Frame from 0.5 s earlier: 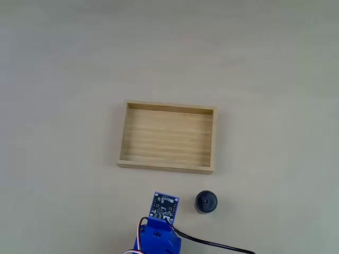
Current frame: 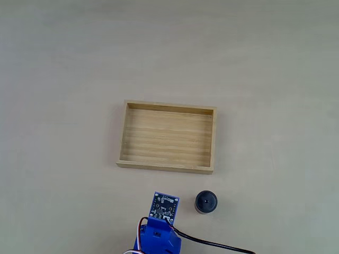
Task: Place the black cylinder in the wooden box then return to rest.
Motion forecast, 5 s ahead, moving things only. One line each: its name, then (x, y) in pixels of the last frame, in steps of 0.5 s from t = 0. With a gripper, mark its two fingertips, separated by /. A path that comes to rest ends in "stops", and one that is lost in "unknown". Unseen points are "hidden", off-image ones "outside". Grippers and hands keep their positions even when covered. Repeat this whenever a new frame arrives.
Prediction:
black cylinder: (206, 202) (206, 202) (206, 202) (206, 202) hidden hidden hidden hidden hidden hidden (183, 161)
blue robot gripper: (160, 229)/(164, 230) (167, 222)/(180, 228) (175, 216)/(197, 226) (182, 209)/(211, 223) (187, 201)/(216, 215) (193, 192)/(221, 206) (194, 193)/(220, 205) (195, 196)/(217, 206) (196, 199)/(215, 208) (190, 188)/(209, 195) (173, 157)/(194, 161)

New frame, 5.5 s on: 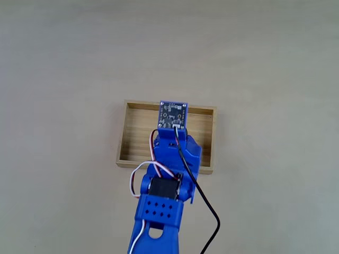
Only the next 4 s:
black cylinder: (176, 138) (172, 138) (169, 138) (169, 138) hidden hidden (169, 138) stops
blue robot gripper: (165, 135)/(186, 138) (162, 137)/(182, 139) (159, 139)/(179, 140) (158, 139)/(180, 140) (155, 137)/(185, 138) (153, 133)/(184, 134) (149, 158)/(178, 163) (150, 189)/(177, 195) (158, 217)/(171, 220)

